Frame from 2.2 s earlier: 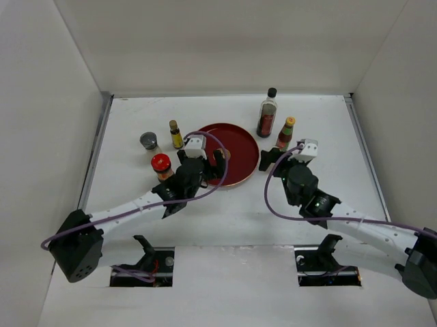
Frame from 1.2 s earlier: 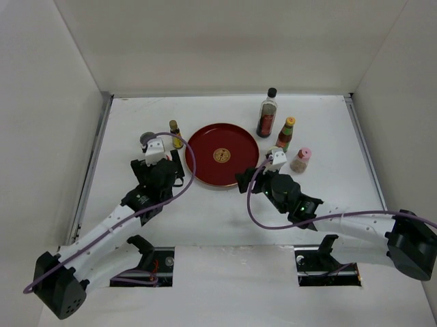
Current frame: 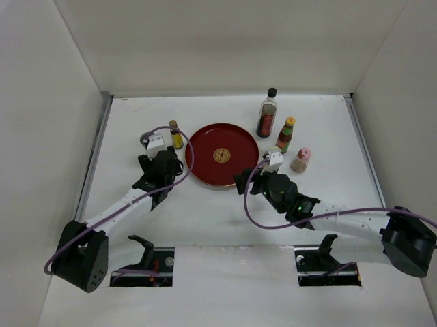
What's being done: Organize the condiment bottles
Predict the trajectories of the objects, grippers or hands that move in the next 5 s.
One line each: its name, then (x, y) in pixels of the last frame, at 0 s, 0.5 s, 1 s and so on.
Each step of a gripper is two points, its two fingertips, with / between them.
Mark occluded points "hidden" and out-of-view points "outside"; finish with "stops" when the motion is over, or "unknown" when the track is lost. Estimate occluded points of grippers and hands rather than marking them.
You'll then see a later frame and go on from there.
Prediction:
small yellow-label bottle: (176, 135) hidden (176, 135) (176, 135) (176, 135) hidden hidden hidden (202, 147) stops
left gripper: (142, 156)/(171, 148) (160, 134)/(191, 128) (185, 119)/(214, 116) (189, 113)/(219, 111) (177, 106)/(210, 101) (171, 110)/(198, 105) (165, 114)/(187, 109) (168, 120)/(187, 117) (183, 128)/(206, 127) (166, 131)/(200, 125) (137, 136)/(173, 122)
right gripper: (236, 177)/(266, 165) (243, 175)/(266, 164) (243, 175)/(266, 164) (243, 174)/(267, 164) (244, 174)/(267, 163) (244, 174)/(267, 163) (243, 174)/(266, 163) (243, 174)/(266, 163) stops

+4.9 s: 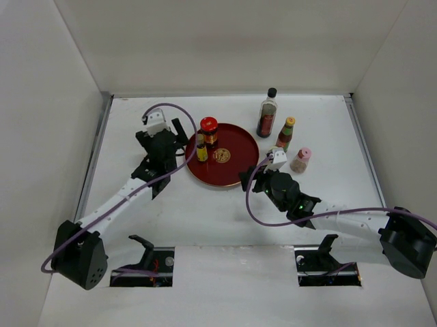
left gripper: (139, 134)/(175, 120) (132, 141)/(165, 127) (131, 133)/(158, 121) (142, 144)/(173, 135) (173, 151)/(204, 150) (184, 145)/(214, 146) (182, 146)/(218, 146) (145, 156)/(188, 146) (129, 178)/(168, 158) stops
right gripper: (240, 174)/(266, 163) (238, 174)/(266, 163) (238, 175)/(266, 163) (238, 175)/(267, 163) (241, 174)/(269, 162) (246, 172)/(273, 160) (250, 170)/(277, 158) (251, 154)/(278, 136) (265, 100)/(286, 100) (264, 92)/(281, 94) (266, 88)/(278, 89)

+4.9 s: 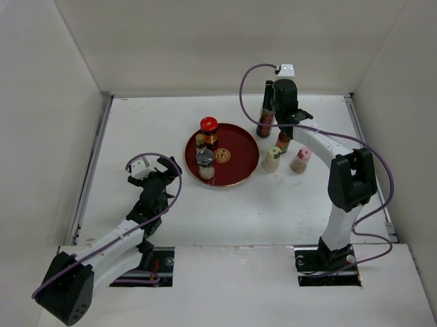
tall black-capped bottle: (267, 114) (262, 106) (235, 119) (232, 124) stops
yellow-capped red sauce bottle: (285, 135) (285, 135) (285, 135) (285, 135) hidden (286, 130) (287, 123) (269, 126) (238, 144) (226, 147) (223, 145)
right gripper: (267, 89)/(279, 91) (264, 84)/(276, 86) (233, 97)/(244, 97) (227, 99)/(240, 99) (246, 110)/(276, 111) (283, 108)/(310, 113) (287, 108)/(306, 112) (271, 117)/(284, 119) (236, 132)/(248, 132) (223, 135)/(234, 135) (218, 129)/(239, 129)

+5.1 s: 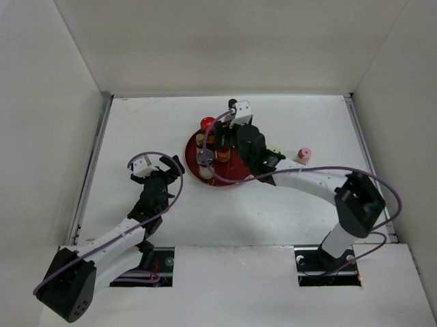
pale-yellow-capped shaker: (272, 159) (272, 159) (272, 159) (266, 158) (241, 159) (236, 166) stops
pink-capped shaker: (300, 160) (300, 160) (300, 160) (300, 160) (300, 160) (300, 160) hidden hidden (270, 145) (248, 139) (245, 144)
right gripper: (218, 127)/(242, 127) (263, 140)/(295, 142) (264, 147)/(287, 148) (261, 146)/(280, 148) (237, 150)/(255, 150) (236, 152)/(259, 153) (280, 134)/(319, 143) (288, 144)/(316, 151) (267, 135)/(287, 139) (245, 127)/(264, 129) (242, 130)/(265, 133)

